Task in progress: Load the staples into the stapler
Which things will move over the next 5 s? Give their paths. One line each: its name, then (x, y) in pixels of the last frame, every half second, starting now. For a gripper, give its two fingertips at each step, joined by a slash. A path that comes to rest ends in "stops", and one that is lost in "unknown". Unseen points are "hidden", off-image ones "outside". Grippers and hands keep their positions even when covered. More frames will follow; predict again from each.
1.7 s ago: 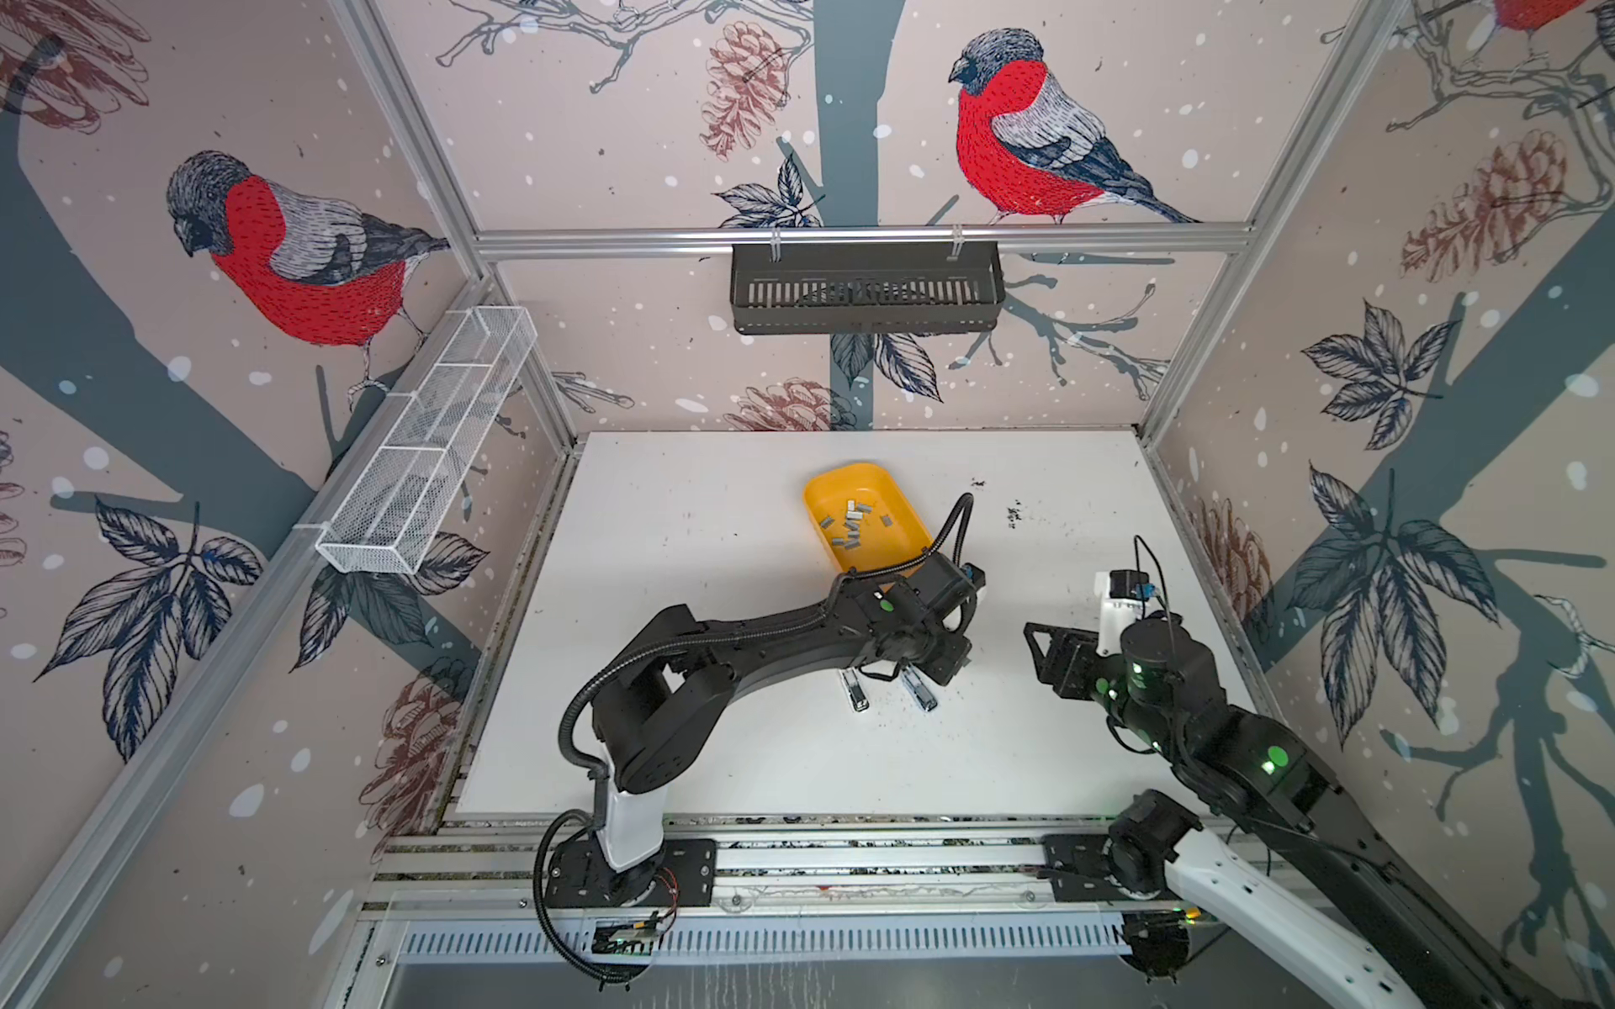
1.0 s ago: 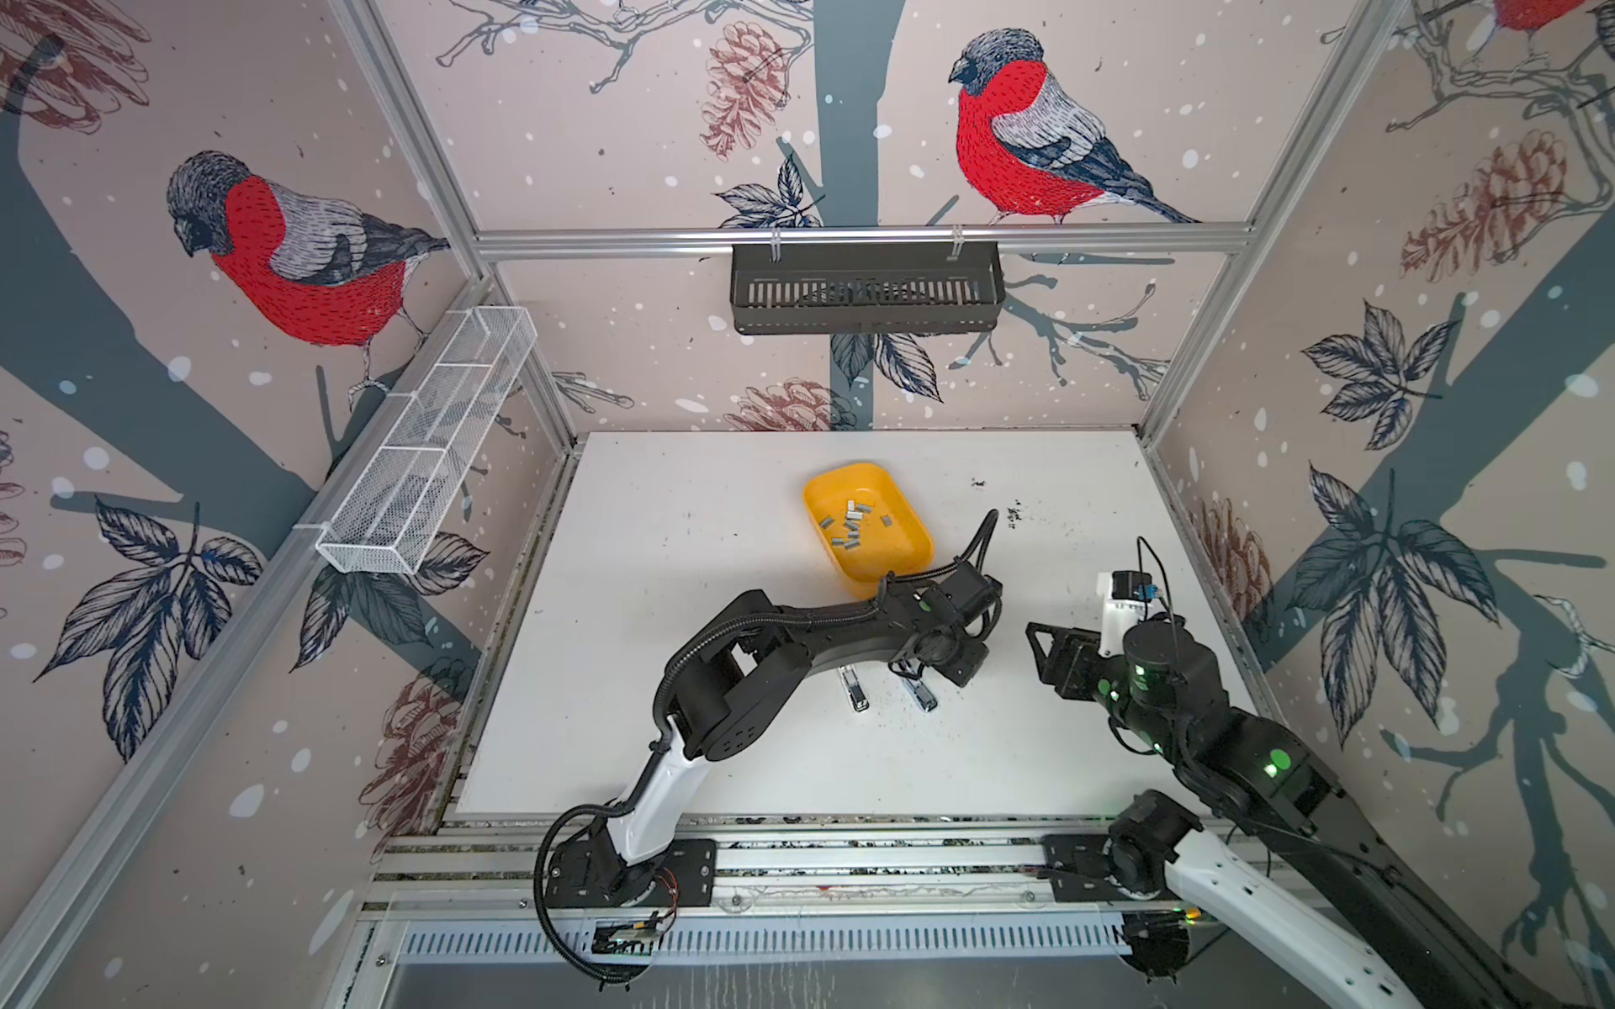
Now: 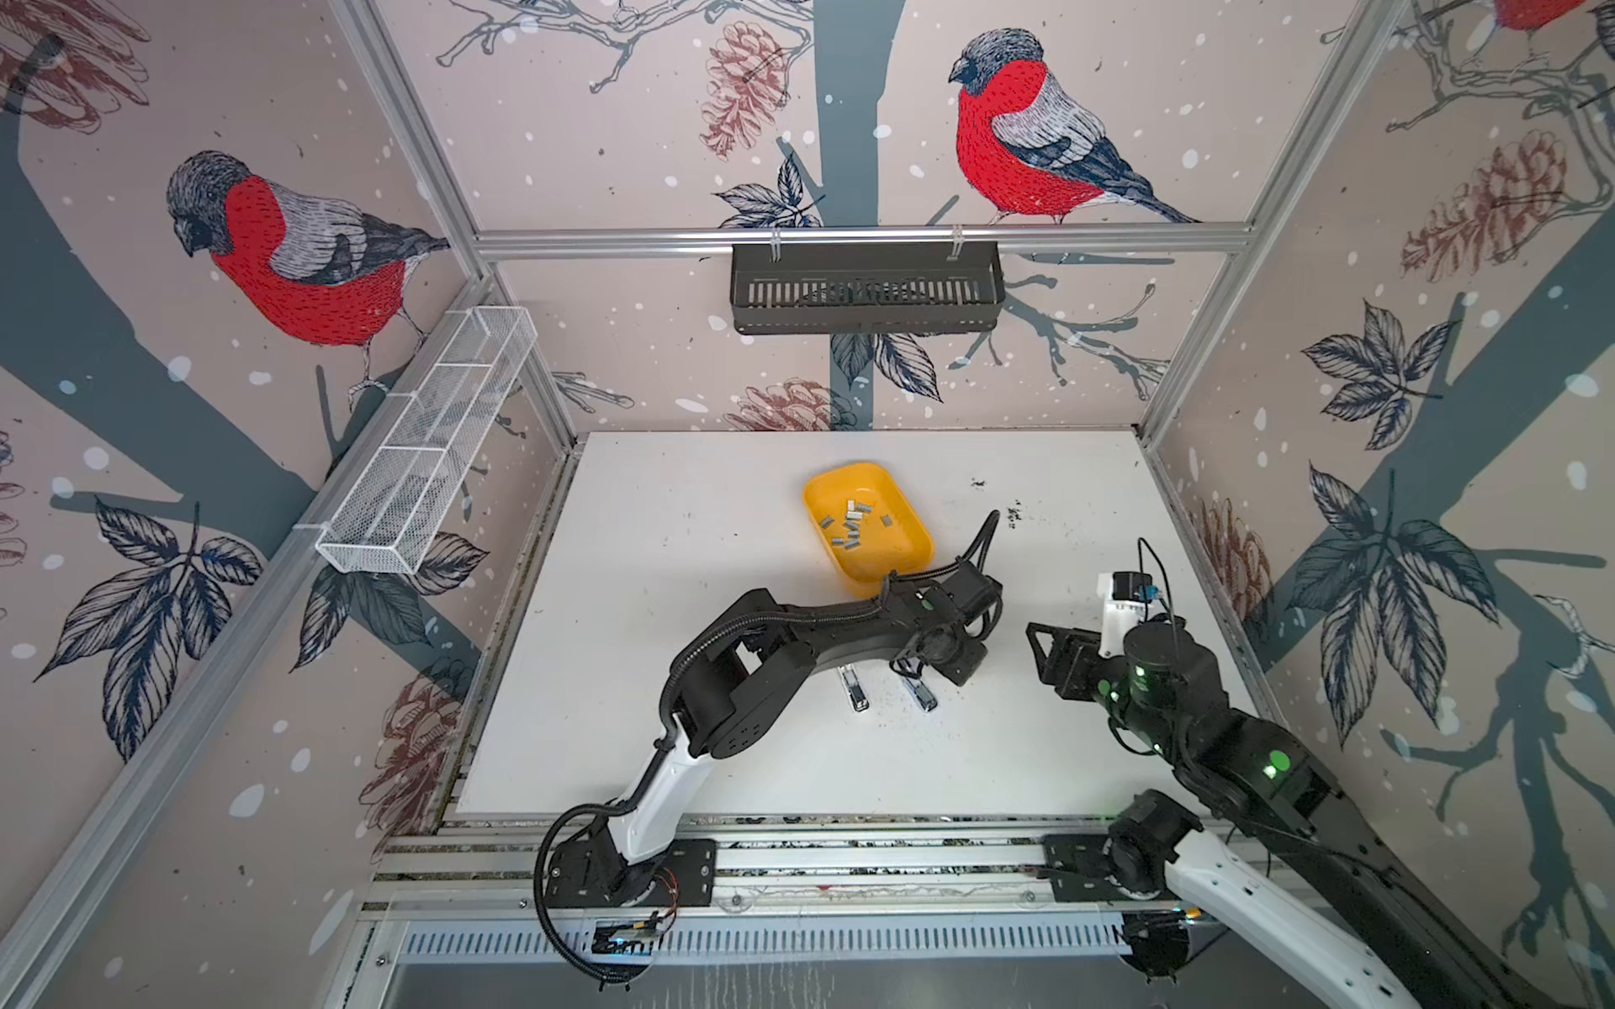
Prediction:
small staple strip: hidden hidden hidden hidden hidden hidden hidden (923, 606) (913, 573) (913, 548) (911, 519)
robot's left gripper: (959, 656)/(963, 660) (957, 645)/(965, 651) (950, 649)/(959, 656) (952, 651)/(959, 656) (956, 653)/(957, 654) (947, 641)/(949, 642) (937, 626)/(939, 627) (916, 604)/(918, 604) (906, 575)/(907, 575) (905, 549)/(906, 549) (903, 523)/(904, 522)
robot's right gripper: (1029, 627)/(1069, 633) (1029, 627)/(1069, 633) (1029, 627)/(1069, 633) (1029, 627)/(1069, 633) (1029, 627)/(1069, 633) (1029, 627)/(1069, 633) (1013, 627)/(1050, 631) (995, 616)/(1026, 621) (977, 595)/(998, 604) (964, 559)/(972, 574) (954, 518)/(953, 532)

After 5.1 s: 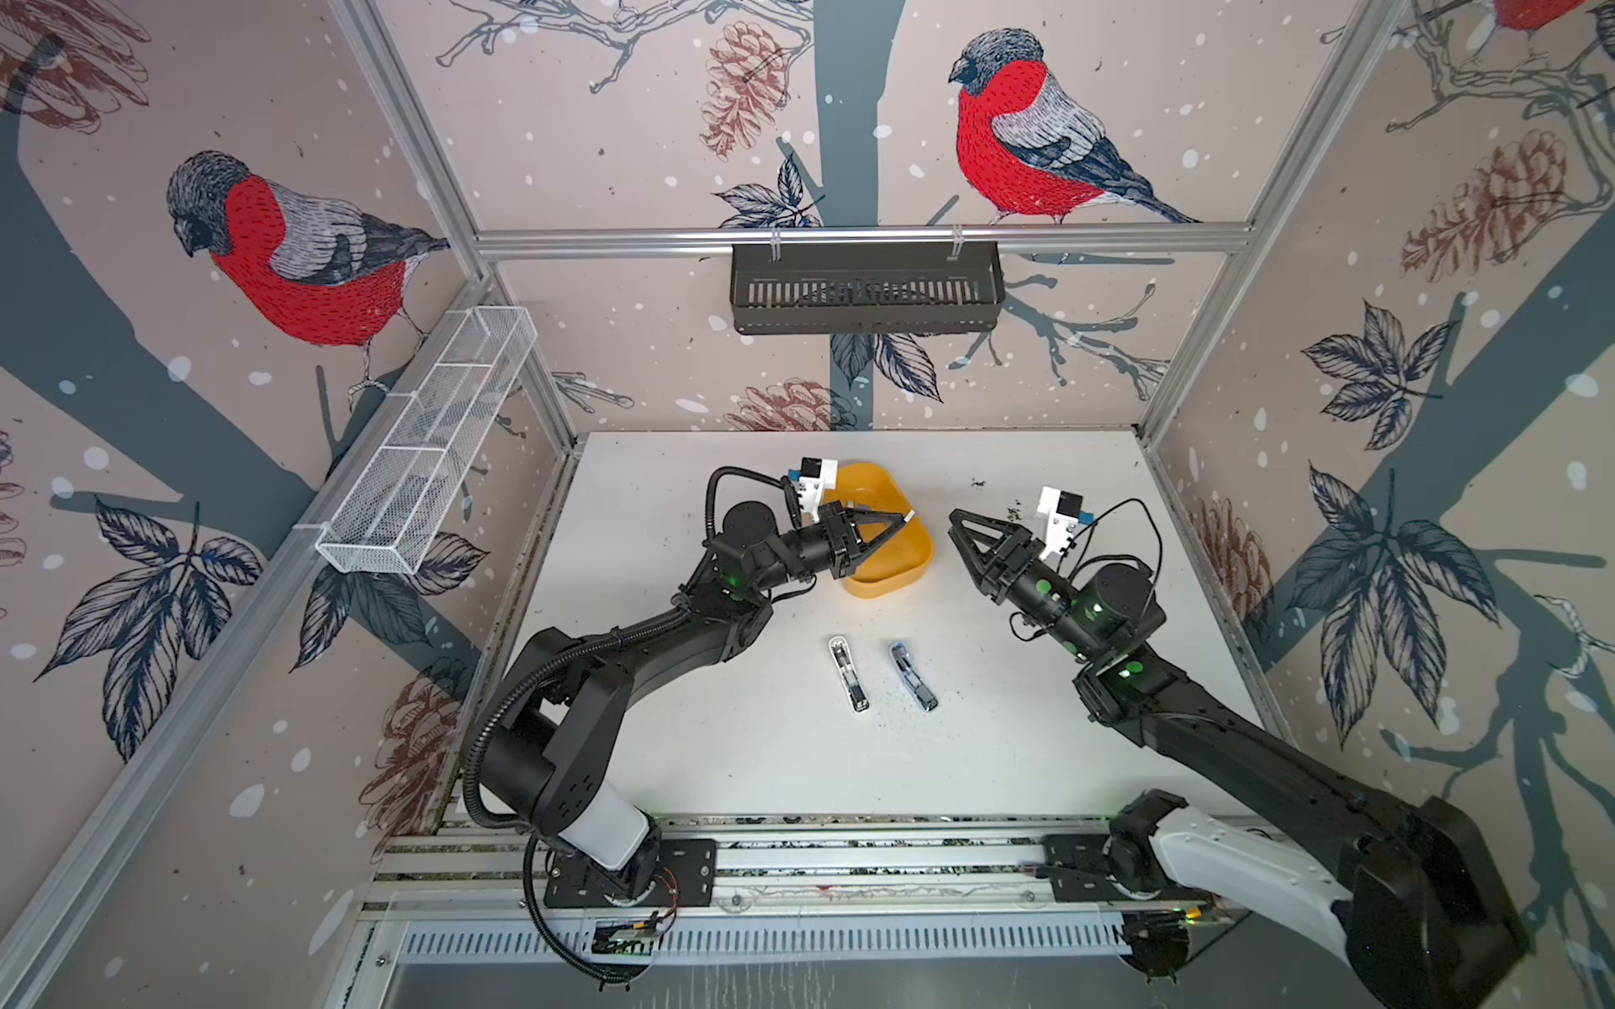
robot's left gripper: (902, 520)/(903, 519) (898, 504)/(898, 503) (896, 500)/(896, 499) (896, 499)/(896, 498) (896, 498)/(896, 497) (897, 499)/(897, 498) (897, 499)/(897, 498) (898, 499)/(898, 498) (898, 499)/(898, 498) (898, 499)/(898, 498) (856, 504)/(857, 481)
robot's right gripper: (953, 513)/(952, 527) (933, 492)/(929, 505) (923, 483)/(919, 495) stops

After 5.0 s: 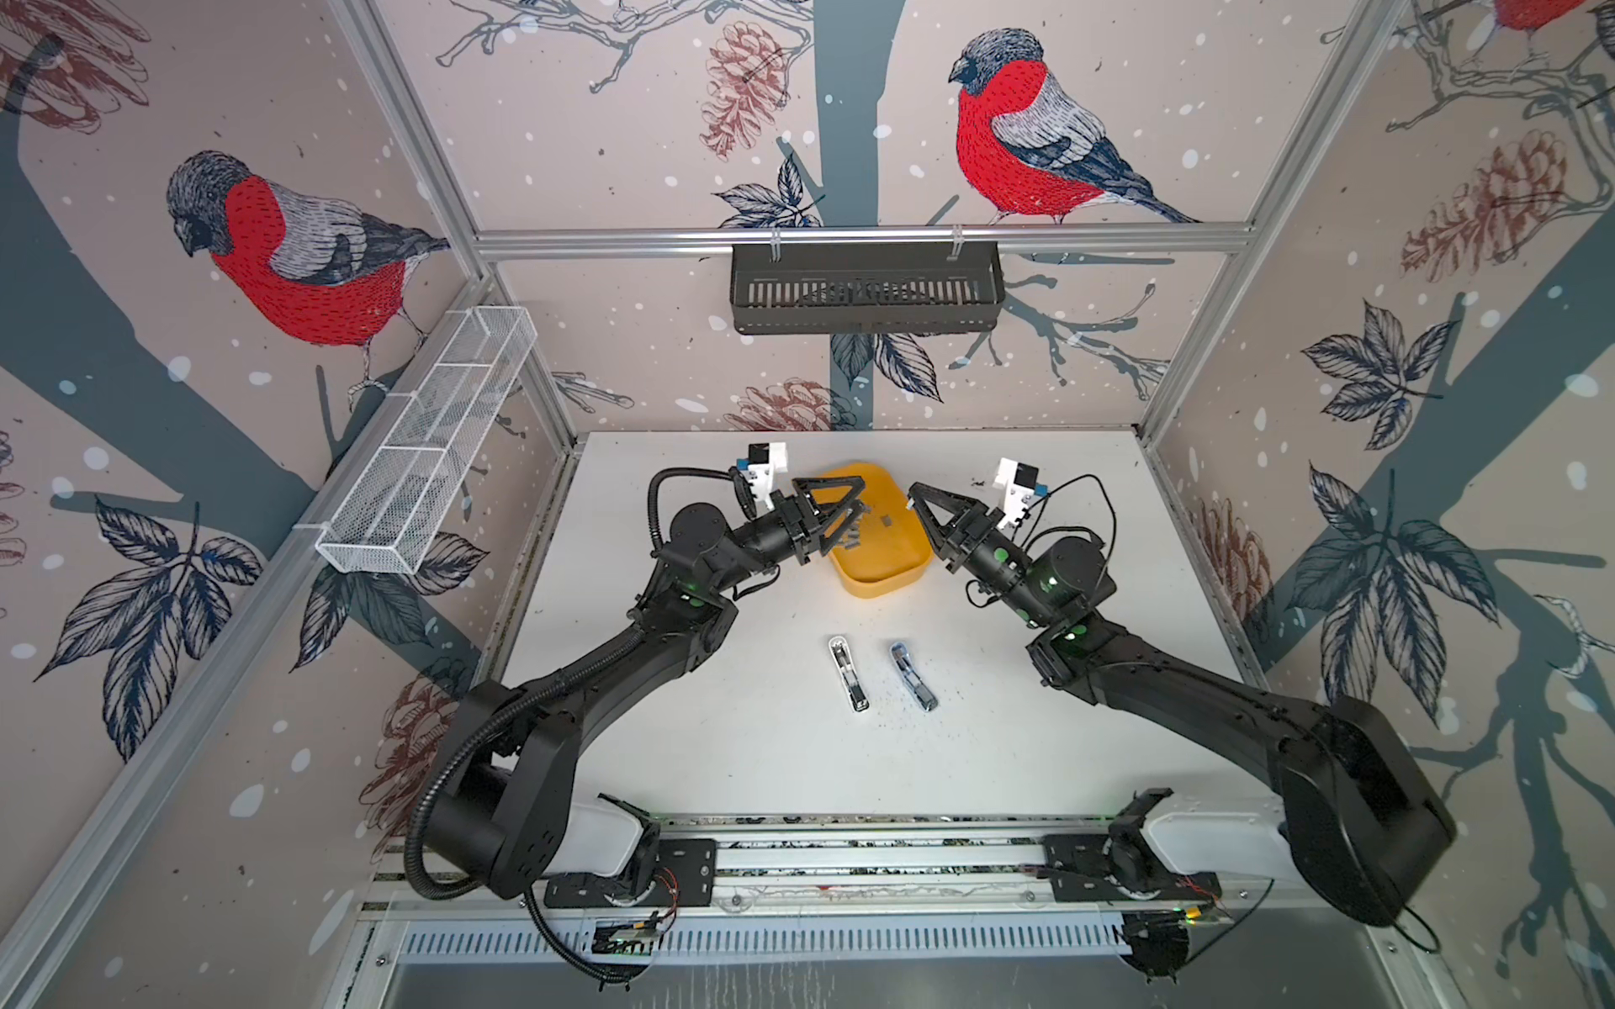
robot's left gripper: (862, 503)/(862, 482) (802, 520)/(831, 509) (784, 575)/(820, 608) (793, 607)/(814, 662) (777, 626)/(804, 685) stops
robot's right gripper: (912, 487)/(911, 491) (914, 509)/(914, 512) (893, 583)/(899, 583) (873, 666)/(882, 664) (854, 679)/(863, 676) stops

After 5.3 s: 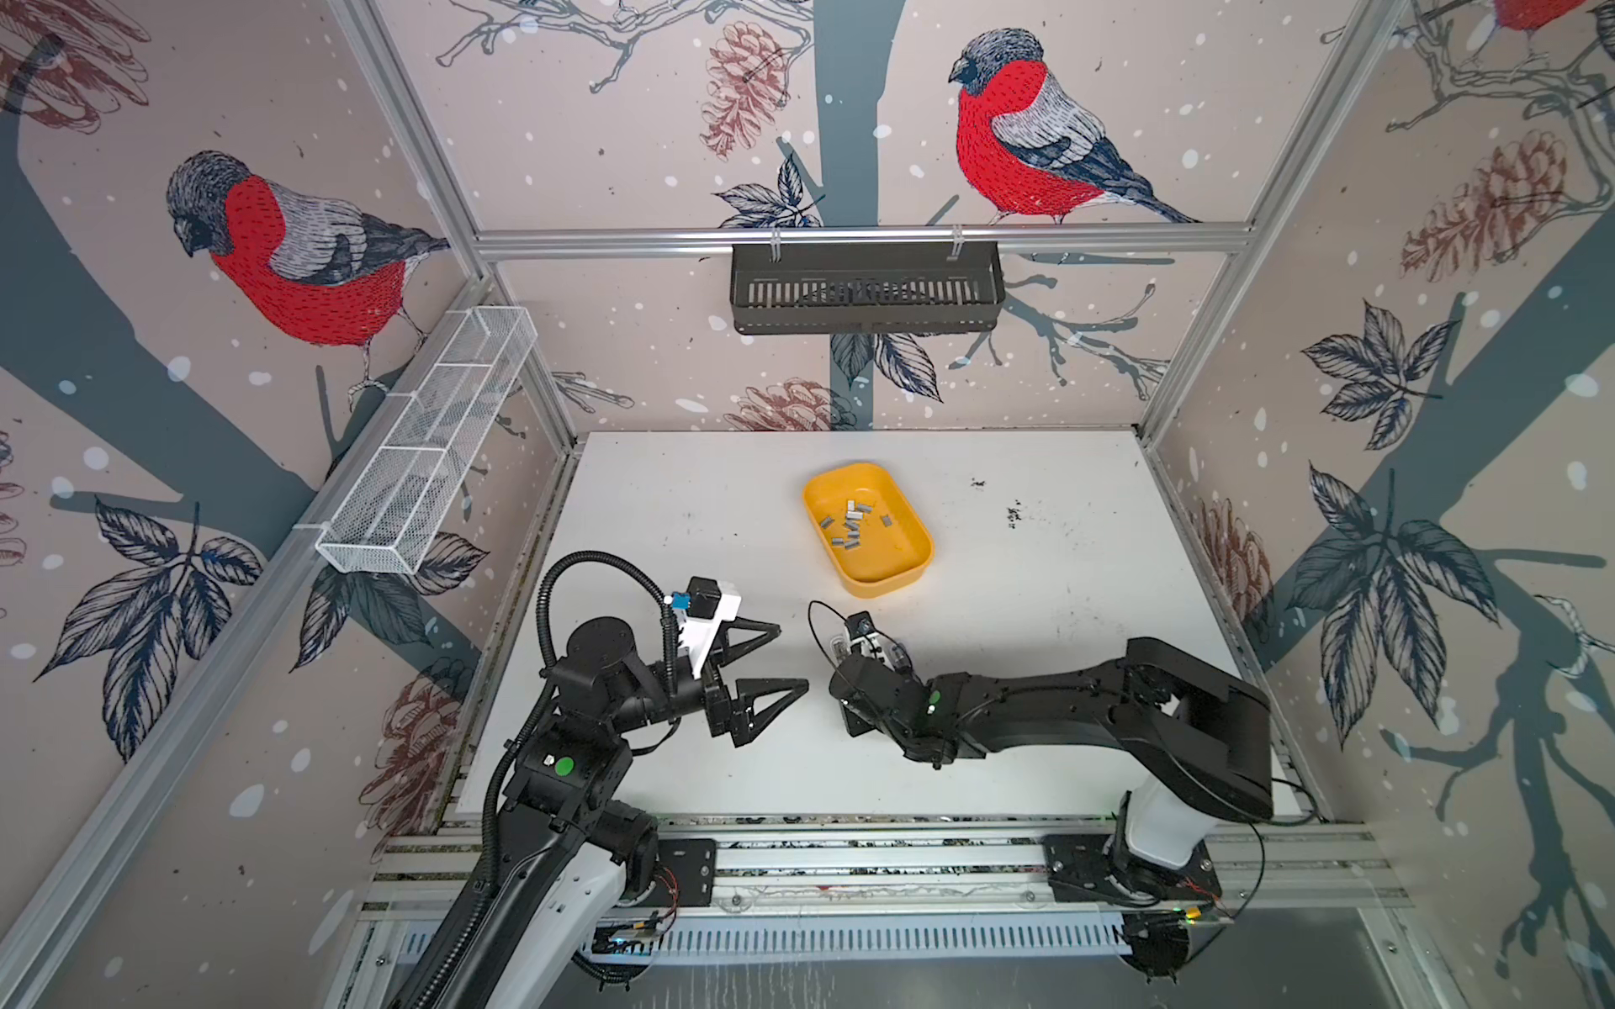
robot's left gripper: (780, 630)/(807, 682) (780, 630)/(807, 681) (778, 625)/(808, 671) (788, 620)/(825, 651) (843, 570)/(889, 596) (875, 580)/(910, 617) (864, 571)/(904, 608) (863, 582)/(904, 613) (868, 605)/(911, 624) (869, 611)/(912, 635) (871, 618)/(913, 643)
robot's right gripper: (845, 685)/(861, 679) (844, 672)/(861, 666) (890, 669)/(908, 663) (930, 698)/(953, 692) (929, 711)/(949, 706) (928, 713)/(947, 708) (932, 703)/(949, 700) (938, 689)/(950, 689) stops

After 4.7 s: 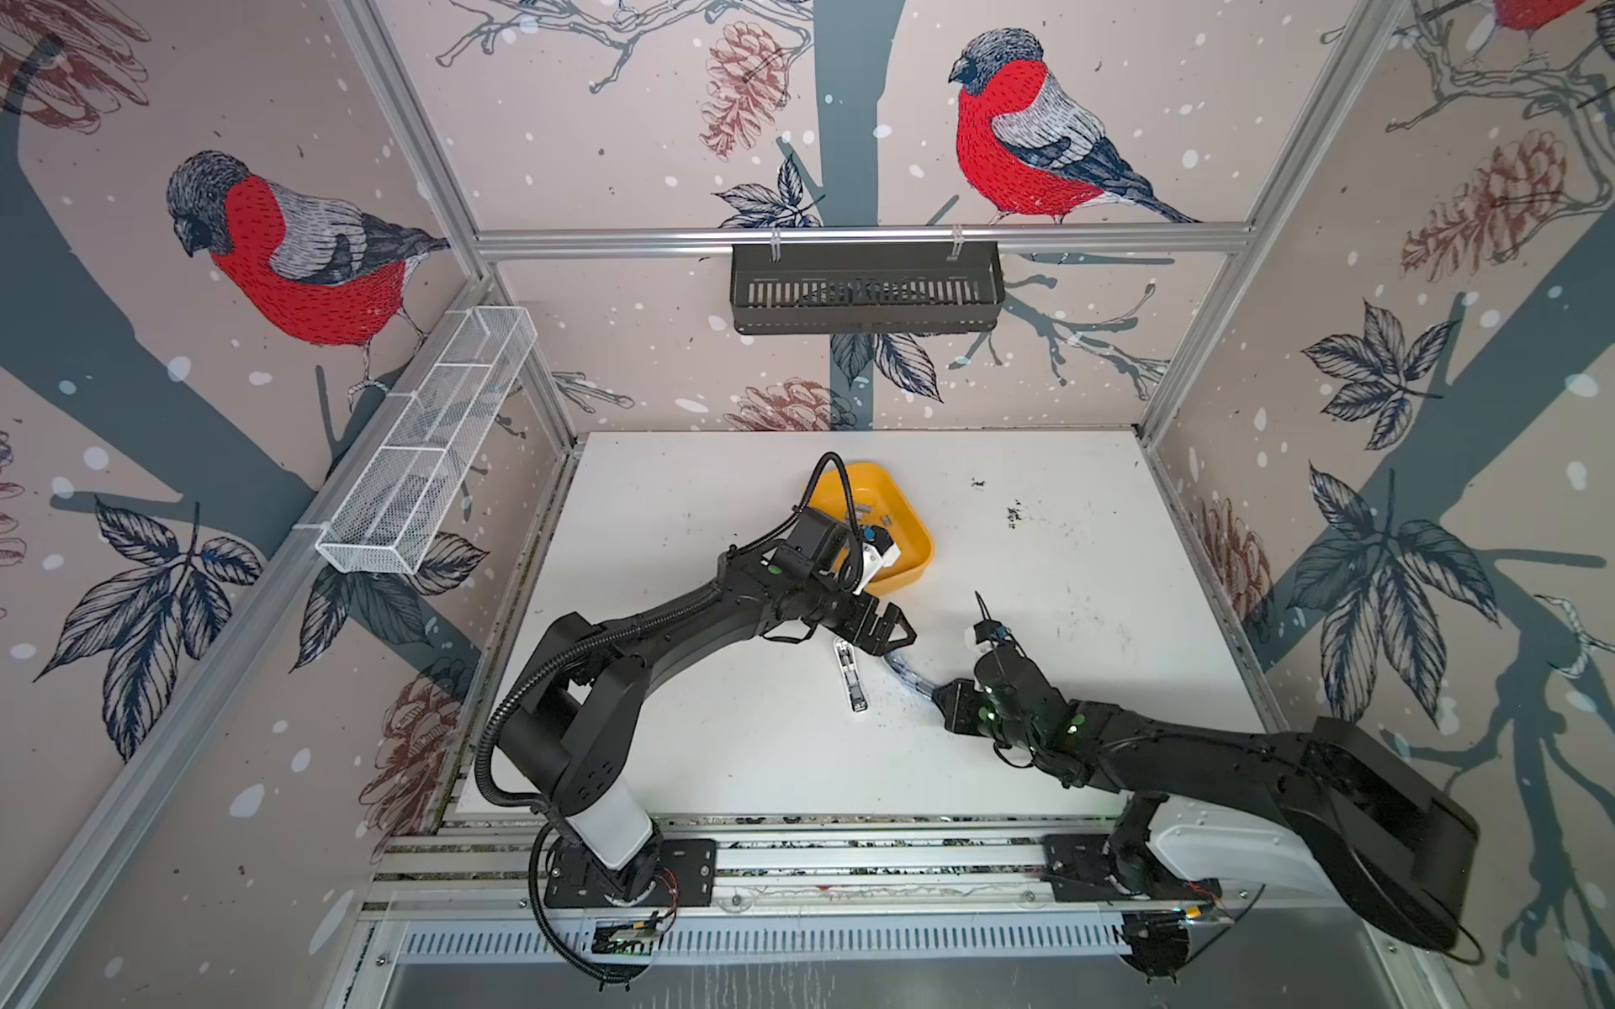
robot's left gripper: (871, 614)/(914, 639) (870, 616)/(912, 641) (851, 614)/(898, 640) (852, 672)/(904, 693) (866, 693)/(917, 702) (871, 686)/(924, 687) (864, 692)/(920, 690) (865, 691)/(919, 689) (864, 689)/(918, 686) (873, 698)/(925, 694) (890, 686)/(919, 683)
robot's right gripper: (933, 695)/(941, 696) (938, 679)/(945, 680) (959, 666)/(971, 667) (965, 669)/(977, 668) (954, 668)/(968, 666) (941, 666)/(951, 665) (933, 671)/(940, 670) stops

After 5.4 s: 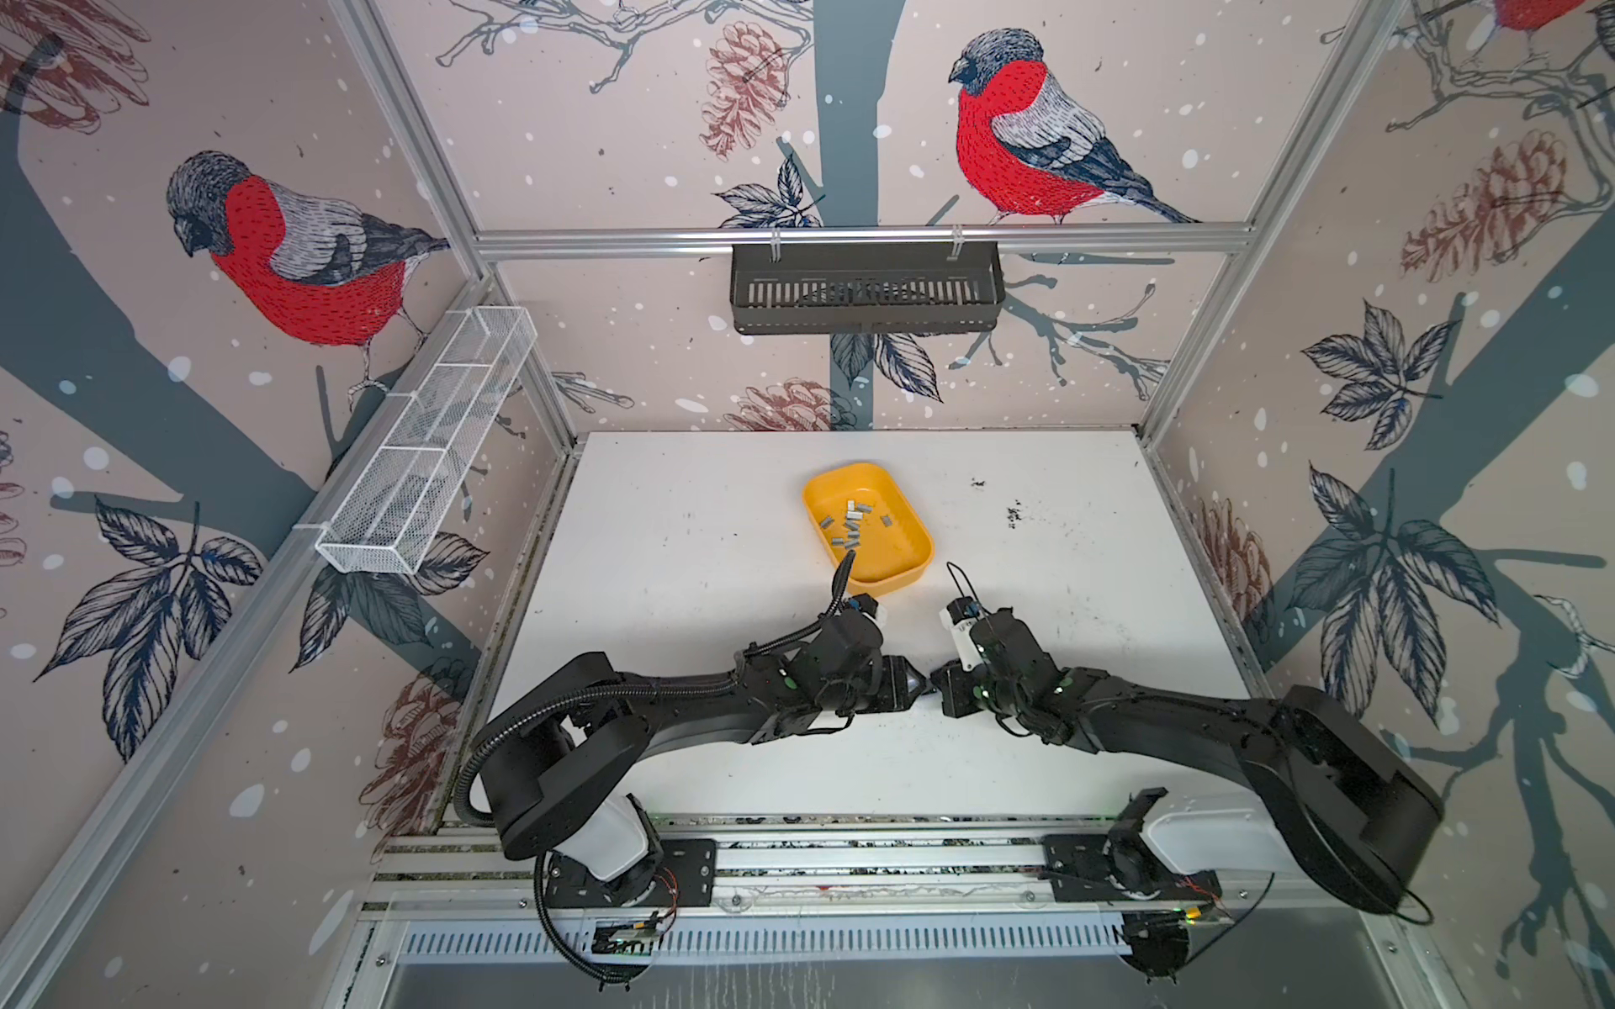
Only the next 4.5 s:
robot's left gripper: (898, 686)/(926, 683) (909, 684)/(932, 682) (908, 662)/(925, 663) (863, 689)/(895, 707) (892, 676)/(921, 708) (898, 678)/(922, 714) (900, 689)/(914, 714) (901, 695)/(908, 706) (906, 685)/(914, 698) (917, 678)/(925, 691)
robot's right gripper: (931, 679)/(933, 678) (931, 678)/(933, 677) (929, 676)/(937, 674) (946, 668)/(958, 665) (960, 673)/(977, 670) (970, 674)/(988, 671) (971, 674)/(990, 671) (966, 674)/(985, 674) (955, 675)/(974, 680) (936, 667)/(958, 677)

